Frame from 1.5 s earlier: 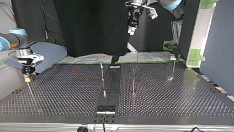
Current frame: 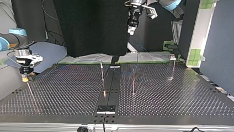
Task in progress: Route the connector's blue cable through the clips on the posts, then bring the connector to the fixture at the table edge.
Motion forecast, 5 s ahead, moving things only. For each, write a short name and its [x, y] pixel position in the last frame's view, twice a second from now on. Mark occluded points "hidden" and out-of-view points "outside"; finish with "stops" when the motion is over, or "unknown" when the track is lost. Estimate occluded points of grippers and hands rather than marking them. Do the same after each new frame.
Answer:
small connector with blue cable: [32, 77] [49, 67] [66, 57] [84, 48] [97, 43] [97, 43] [97, 43] [97, 43] hidden hidden hidden
robot's left gripper: [131, 33] [131, 33] [131, 33] [131, 33] [130, 35] [130, 38] [136, 38] [139, 38] [145, 37] stops
robot's right gripper: [28, 78] [28, 78] [26, 77] [26, 78] [23, 75] [27, 74] [48, 68] [63, 65] [71, 64] [81, 62] [85, 61]

